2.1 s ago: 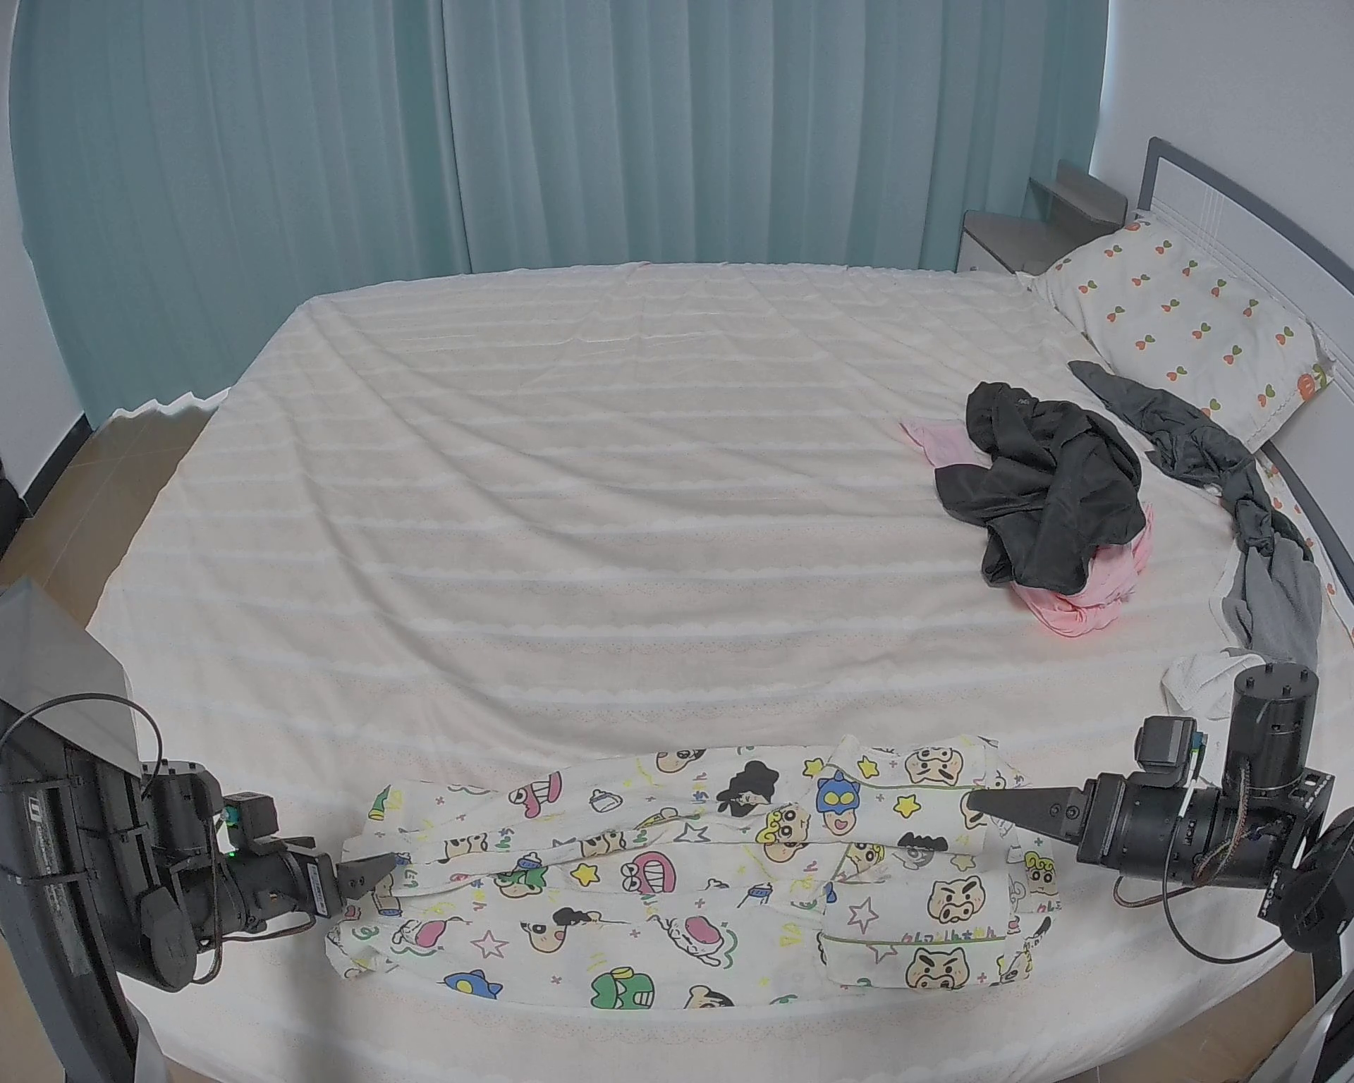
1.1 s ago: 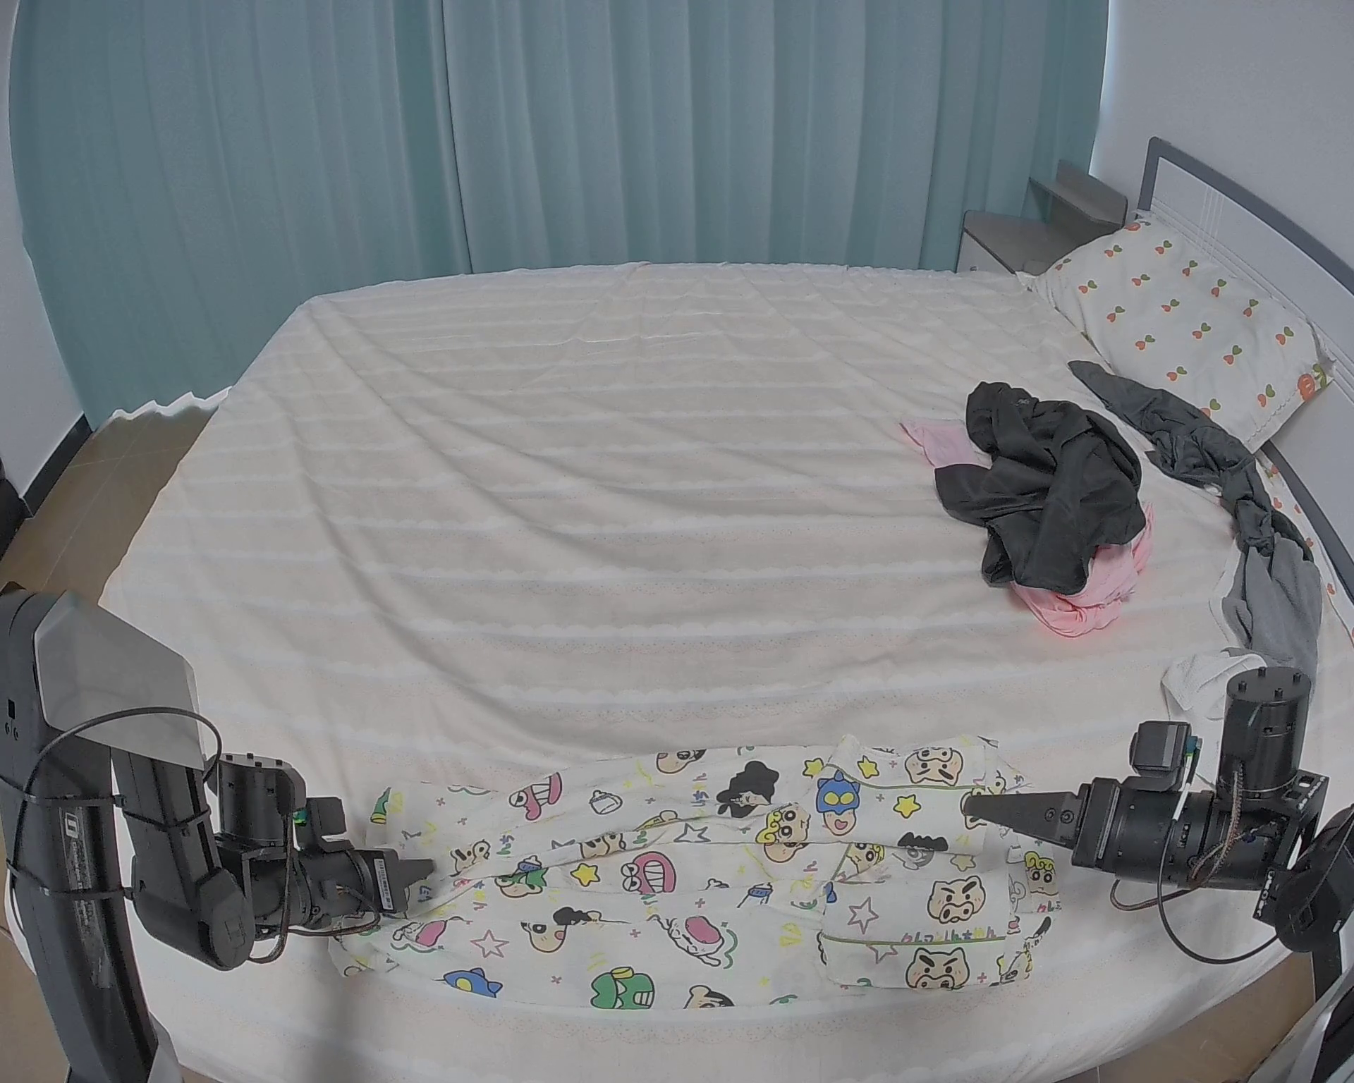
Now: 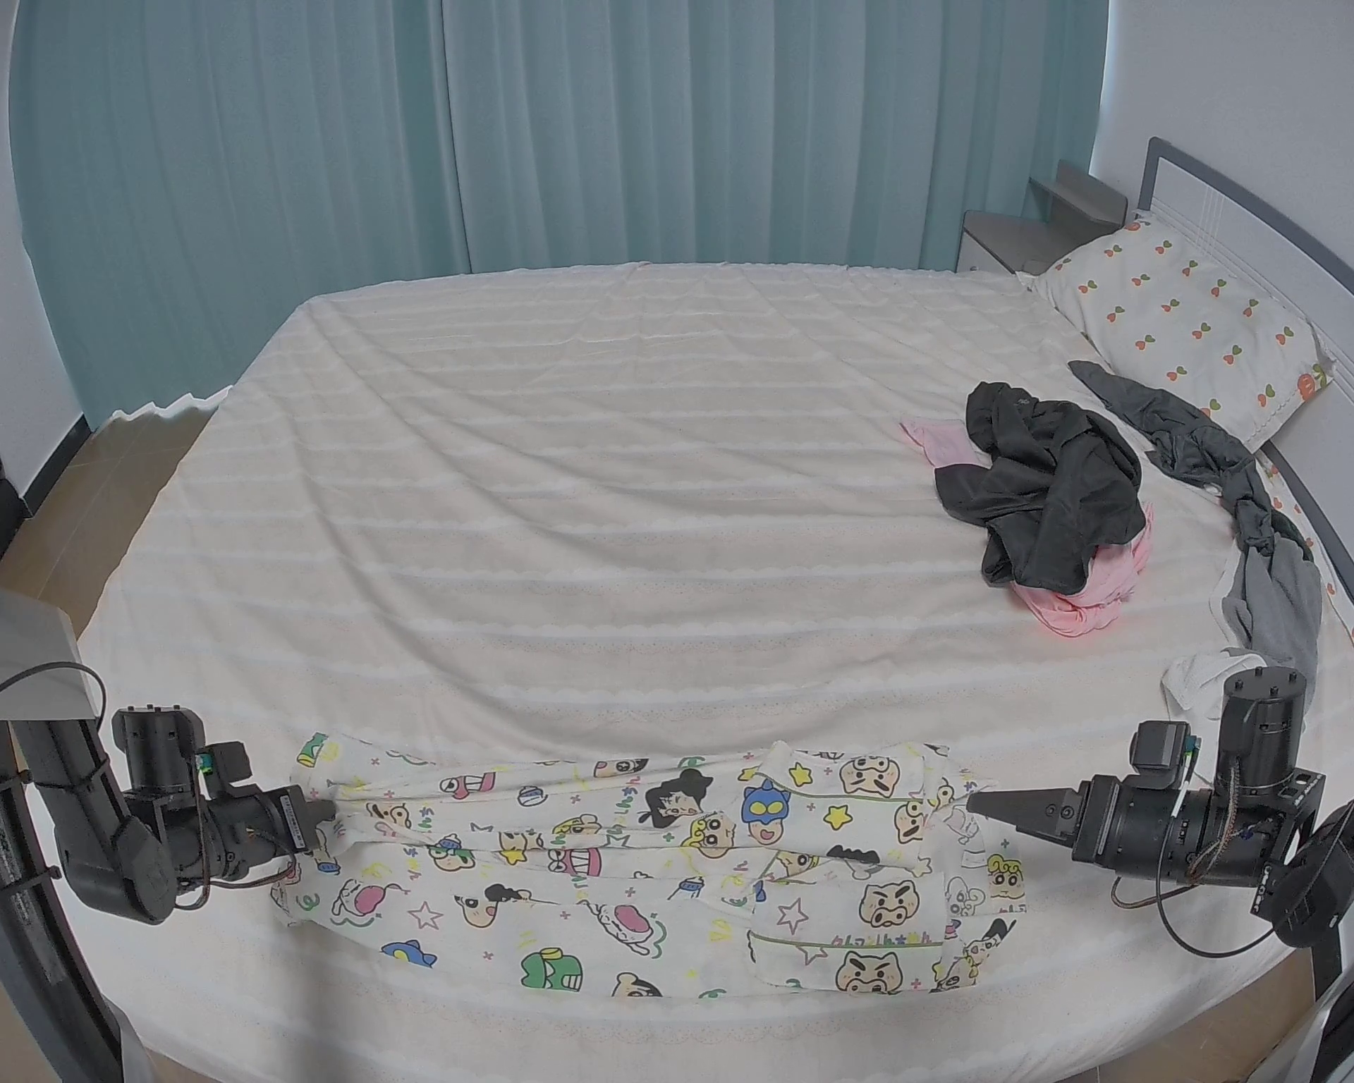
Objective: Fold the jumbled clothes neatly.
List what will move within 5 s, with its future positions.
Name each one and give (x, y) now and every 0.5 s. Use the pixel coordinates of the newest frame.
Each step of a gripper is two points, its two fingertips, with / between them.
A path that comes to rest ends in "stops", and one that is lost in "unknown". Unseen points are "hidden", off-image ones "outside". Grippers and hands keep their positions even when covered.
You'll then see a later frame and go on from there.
white cartoon-print garment: (650, 871) (535, 855) (508, 844) (566, 843) (622, 846) (633, 850) (635, 850) (635, 819) (639, 814) (726, 814) (802, 825)
robot's left gripper: (326, 807)/(329, 807) (198, 751)/(200, 749) (198, 710)/(201, 707) (393, 689)/(398, 688) (660, 715)/(666, 713) (650, 746)/(735, 716) (562, 755)/(679, 708) (451, 795)/(545, 736) (434, 799)/(522, 737) stops
robot's right gripper: (972, 801)/(1020, 824) (976, 798)/(1022, 822) (979, 790)/(1024, 814) (979, 792)/(1023, 817) (978, 793)/(1022, 818) (975, 797)/(1019, 821) (968, 803)/(1013, 823) (952, 791)/(995, 802) (846, 729)/(912, 747) (831, 734)/(908, 750) (801, 699)/(903, 705)

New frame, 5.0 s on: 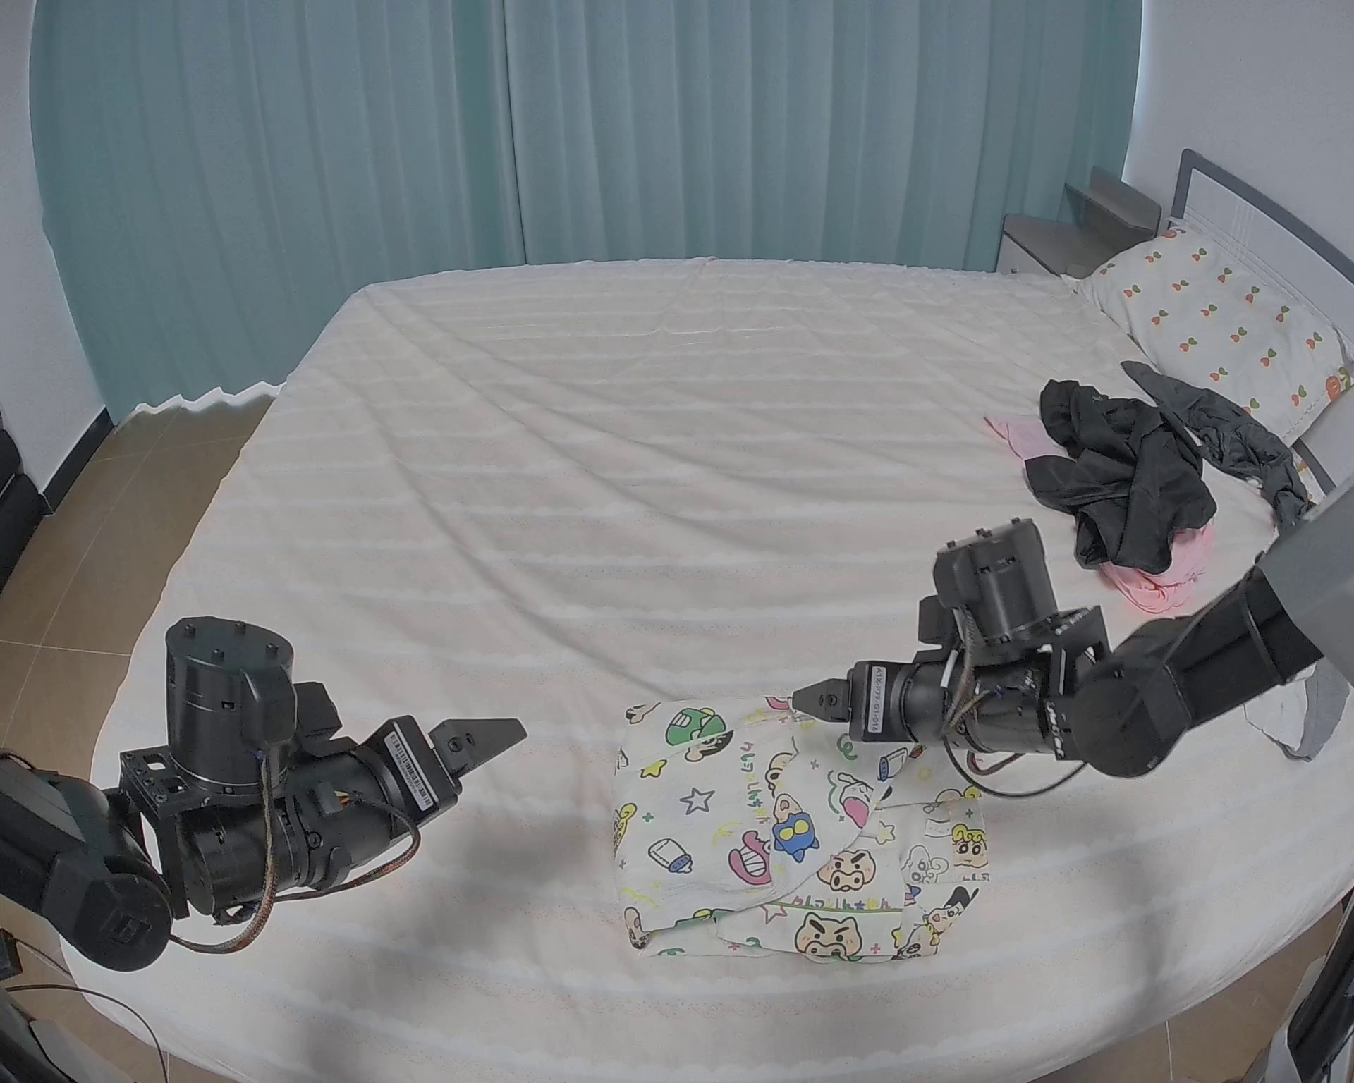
robot's left gripper: (430, 797)/(517, 735) (432, 800)/(520, 739) (432, 800)/(520, 739) (432, 800)/(520, 739) (433, 800)/(521, 740) (434, 802)/(522, 742) (434, 805)/(523, 745) (435, 806)/(523, 746) (437, 809)/(525, 749) (482, 842)/(564, 783) (499, 873)/(534, 811)
robot's right gripper: (801, 699)/(903, 705) (779, 704)/(880, 671) (828, 750)/(925, 707) (909, 779)/(1010, 737) (886, 795)/(989, 774) (896, 796)/(982, 780) (933, 813)/(938, 812) (976, 854)/(980, 853) (958, 884)/(1020, 865) (964, 799)/(1038, 786) (913, 846)/(980, 844)

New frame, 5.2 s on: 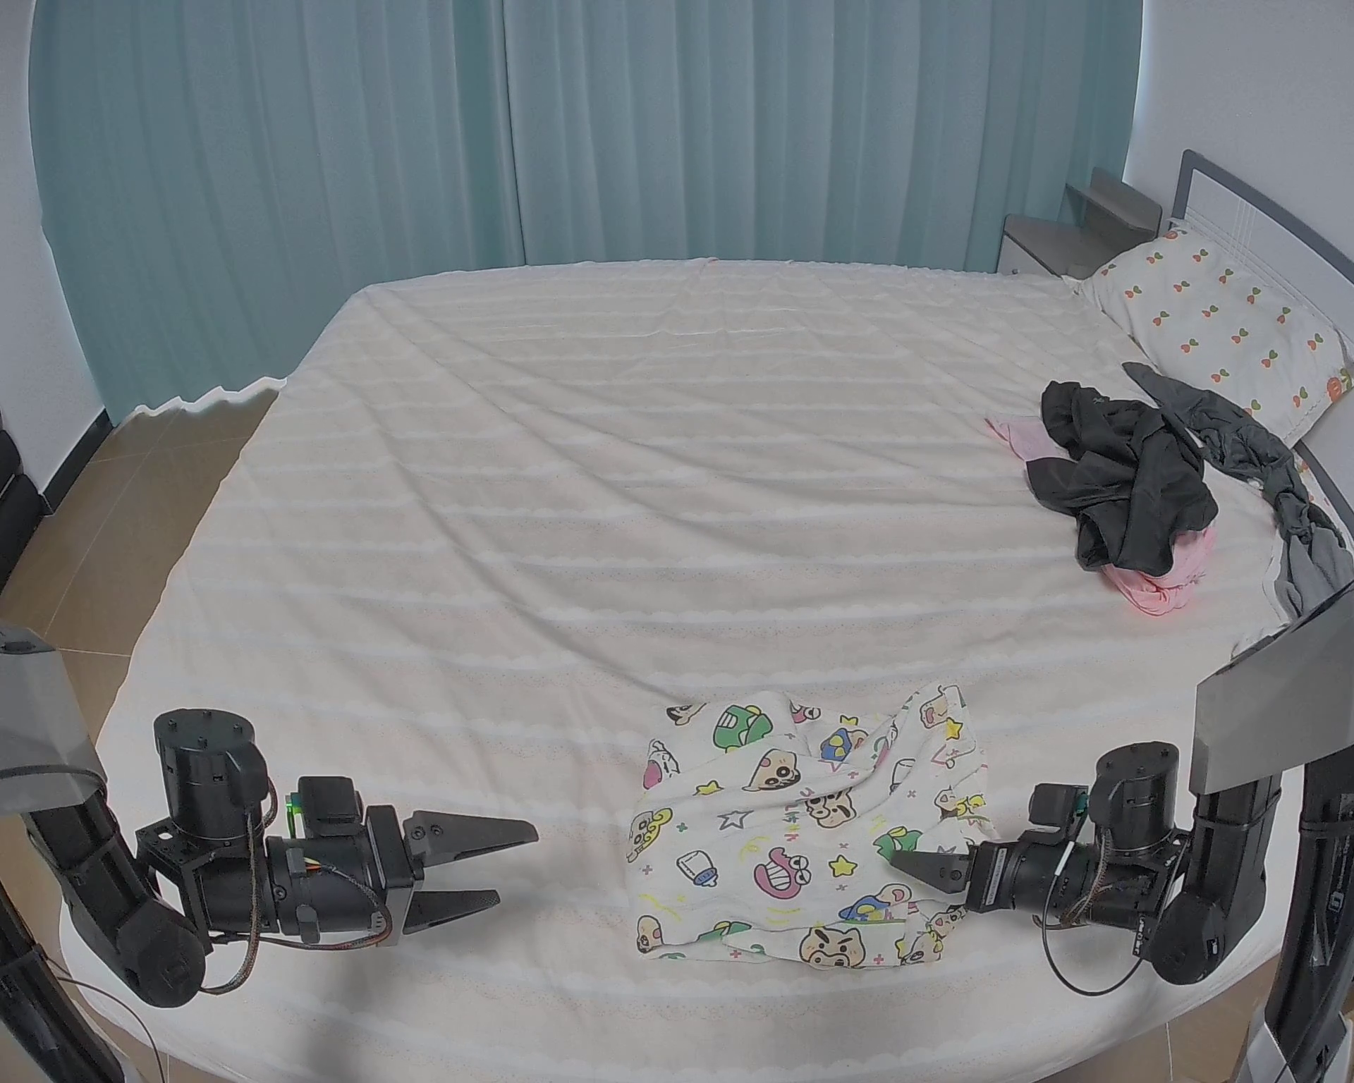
robot's right gripper: (894, 854)/(962, 850) (943, 860)/(947, 860) (976, 890)/(980, 890) (943, 868)/(990, 863) (906, 873)/(964, 863) (922, 872)/(926, 871) (953, 896)/(955, 896) (961, 905)/(963, 905) (950, 914)/(986, 907) (969, 771)/(1021, 766) (889, 687)/(945, 715)

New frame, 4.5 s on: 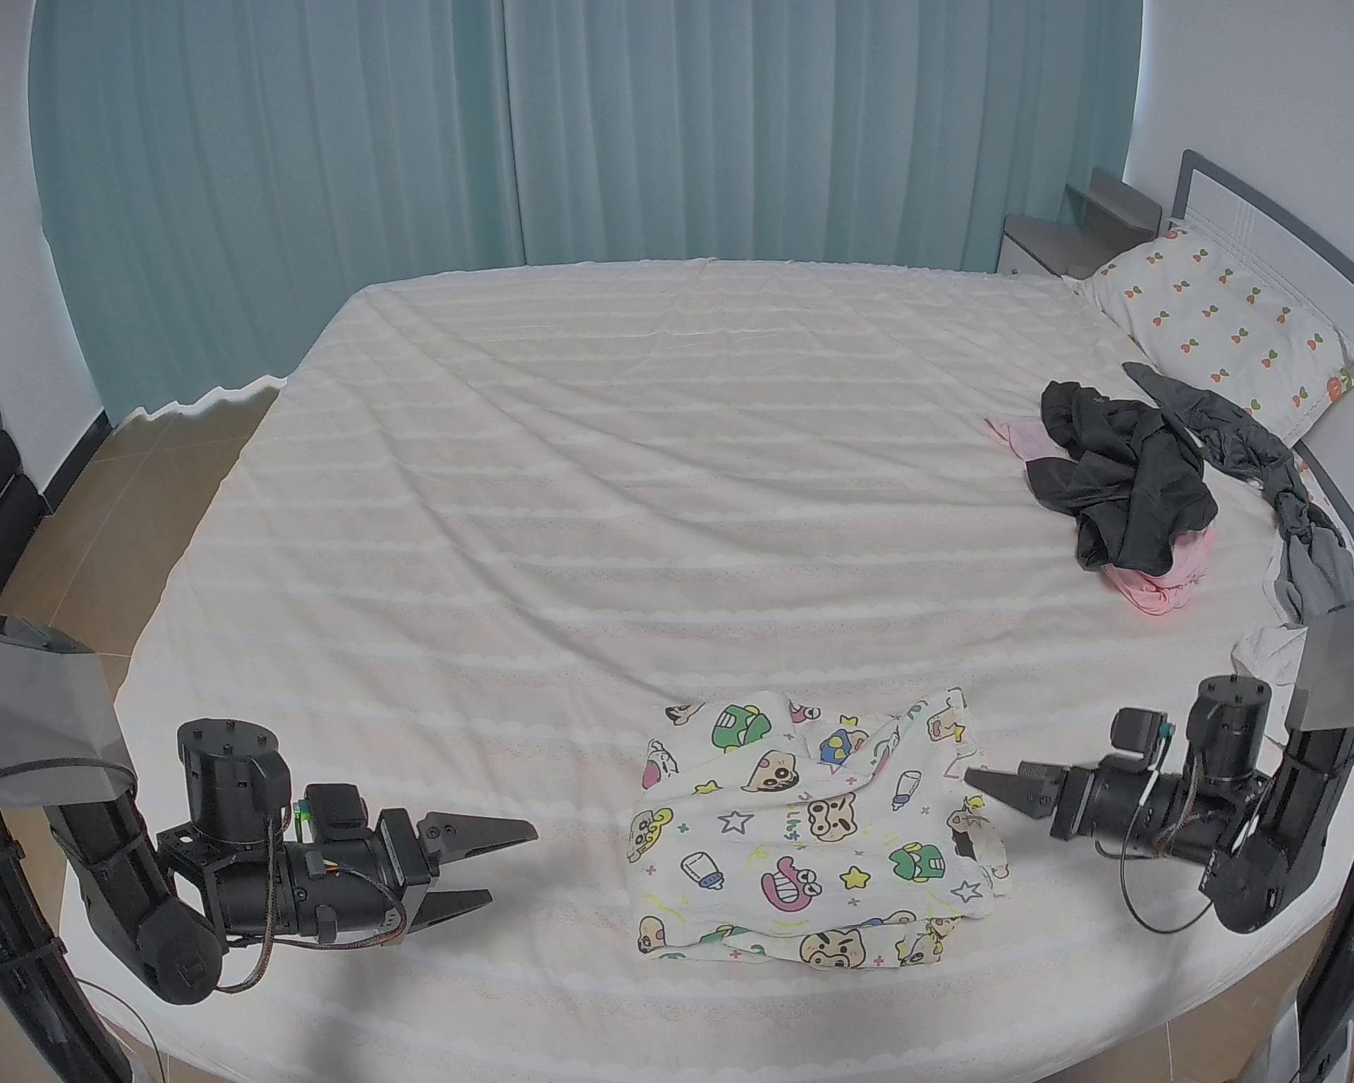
robot's right gripper: (969, 771)/(1021, 766) (889, 687)/(945, 715) (868, 684)/(928, 718) (890, 694)/(947, 729) (900, 662)/(954, 694) (896, 671)/(953, 693) (883, 702)/(941, 721) (886, 712)/(943, 730) (892, 733)/(903, 737) (928, 715)/(930, 716) (938, 703)/(940, 704)

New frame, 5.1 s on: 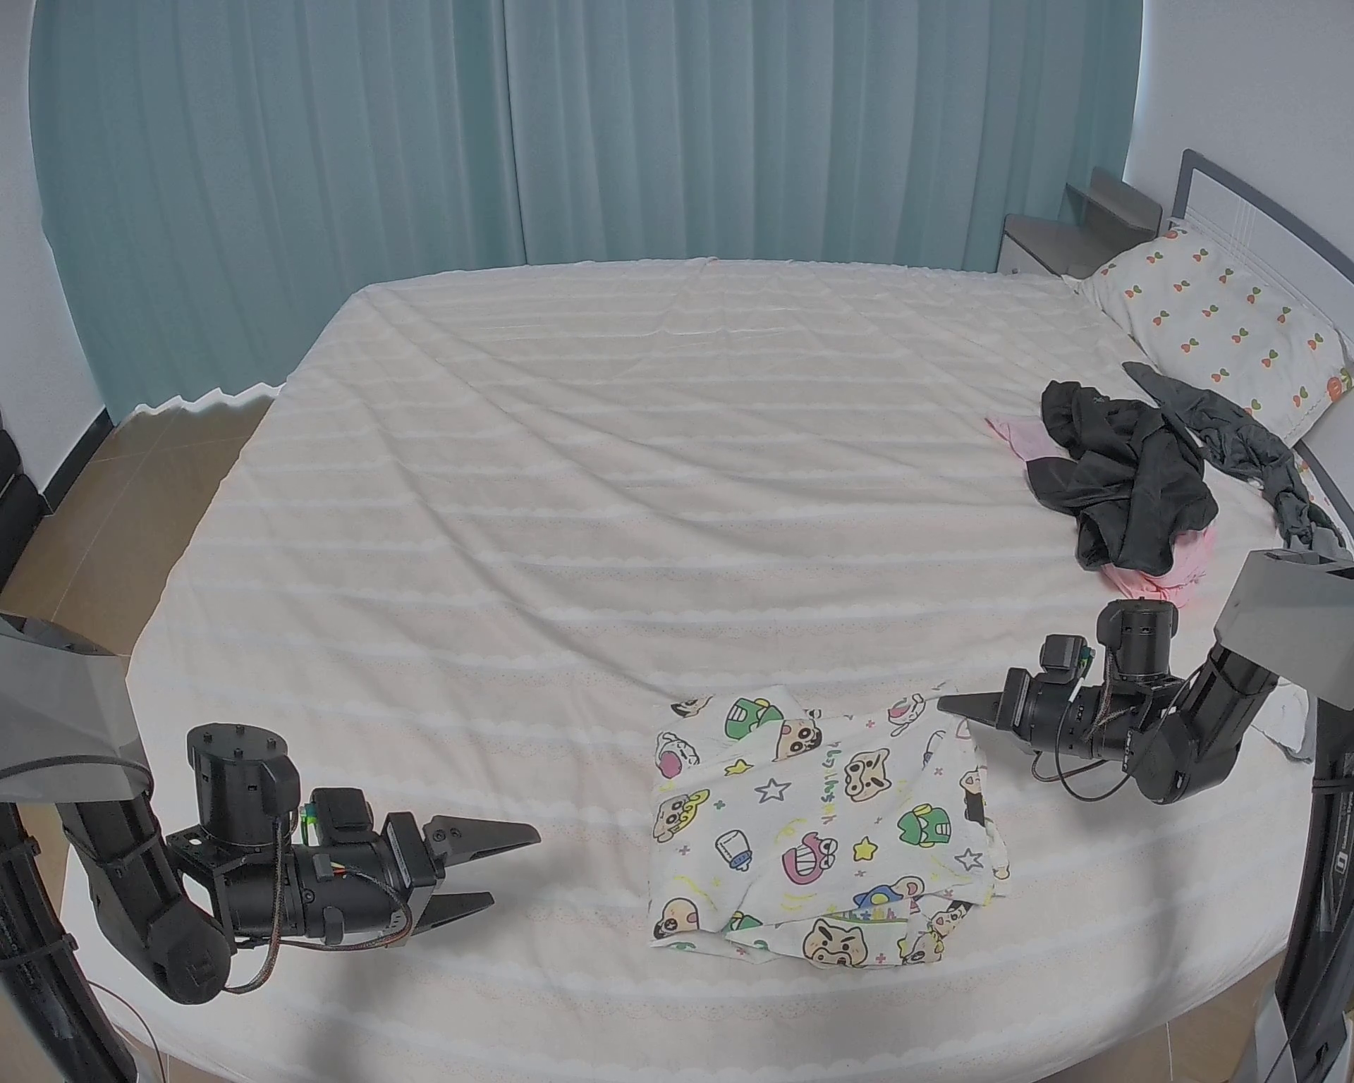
white cartoon-print garment: (825, 827) (821, 828) (816, 829) (815, 829) (815, 829) (815, 830) (814, 832) (813, 834) (811, 837) (806, 842) (799, 849)
robot's left gripper: (490, 898)/(533, 836) (486, 842)/(537, 781) (567, 789)/(644, 752) (610, 811)/(692, 786) (633, 812)/(715, 788) (649, 831)/(731, 803) (662, 827)/(744, 793) (653, 824)/(739, 797) (683, 828)/(690, 826) (650, 816)/(657, 814) (633, 823)/(640, 821)
robot's right gripper: (942, 702)/(944, 703) (946, 706)/(984, 734) (956, 761)/(999, 780) (945, 783)/(992, 799) (923, 797)/(973, 814) (872, 805)/(929, 818) (890, 823)/(893, 824) (884, 821)/(887, 822) (880, 828)/(883, 829) (872, 821)/(876, 822) (872, 811)/(876, 812)

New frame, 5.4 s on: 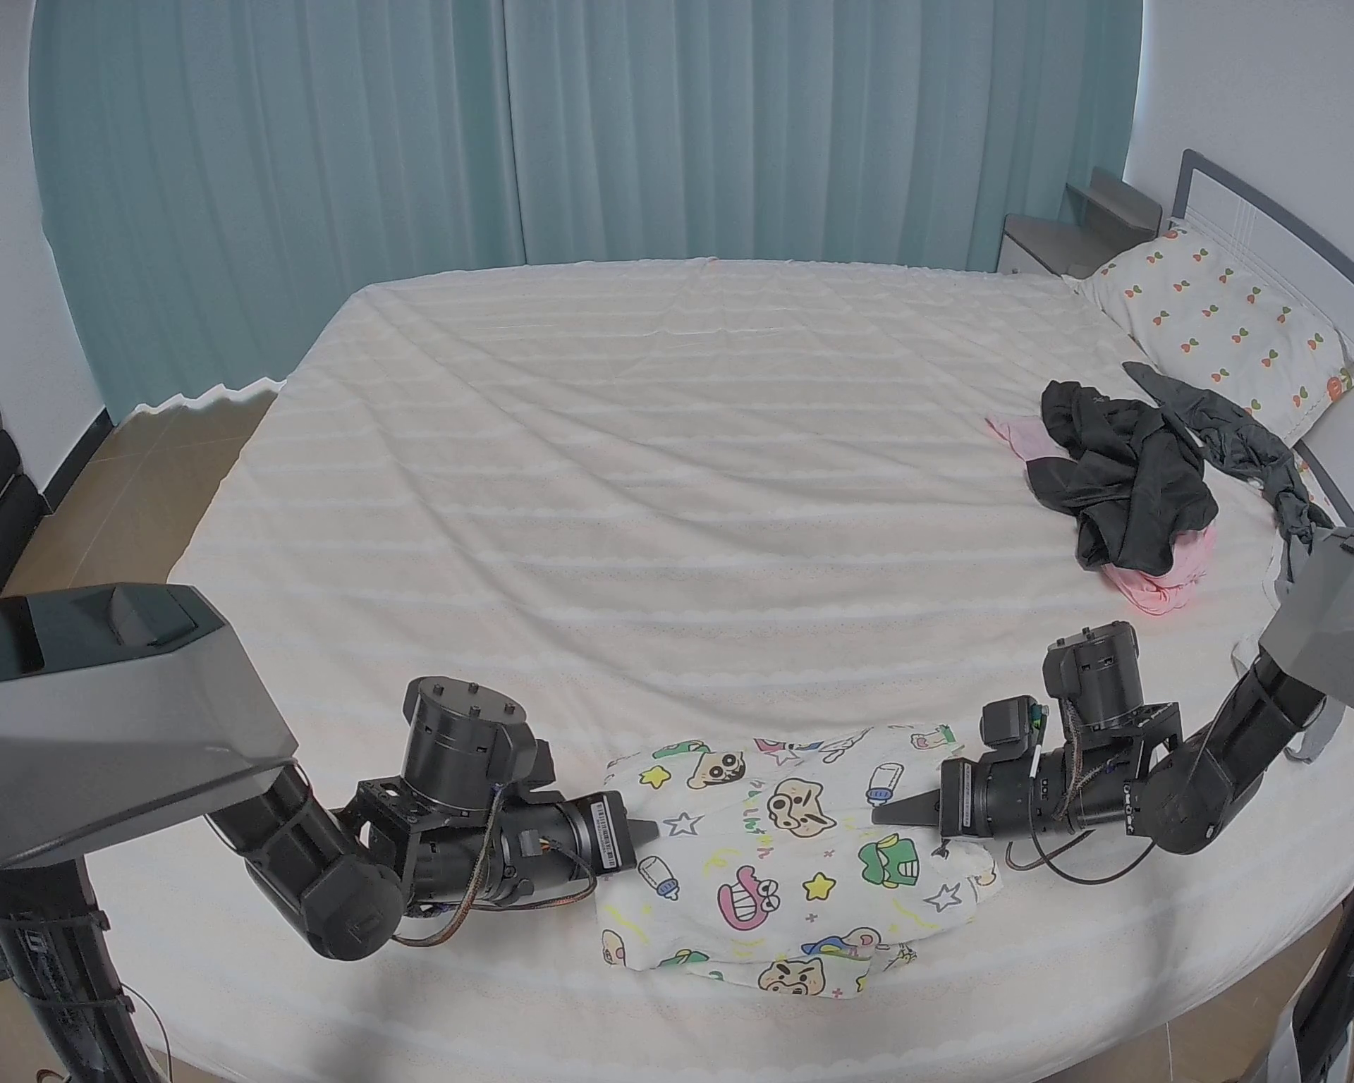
white cartoon-print garment: (793, 855) (800, 844) (807, 833) (818, 822) (842, 813) (844, 825) (820, 854) (804, 872) stops
robot's left gripper: (638, 829)/(645, 827) (639, 834)/(647, 833) (651, 803)/(659, 801) (673, 793)/(680, 790) (717, 778)/(725, 775) (727, 786)/(734, 783) (694, 799)/(701, 796) (656, 847)/(667, 844) (560, 839)/(655, 807) (326, 684)/(414, 632) (48, 733)/(105, 707)
robot's right gripper: (880, 812)/(884, 812) (888, 808)/(891, 808) (892, 797)/(896, 798) (900, 781)/(903, 782) (926, 760)/(929, 762) (929, 757)/(933, 758) (905, 818)/(908, 818) (886, 855)/(892, 856) (914, 796)/(988, 810) (1134, 631)/(1194, 654) (1291, 775)/(1338, 752)

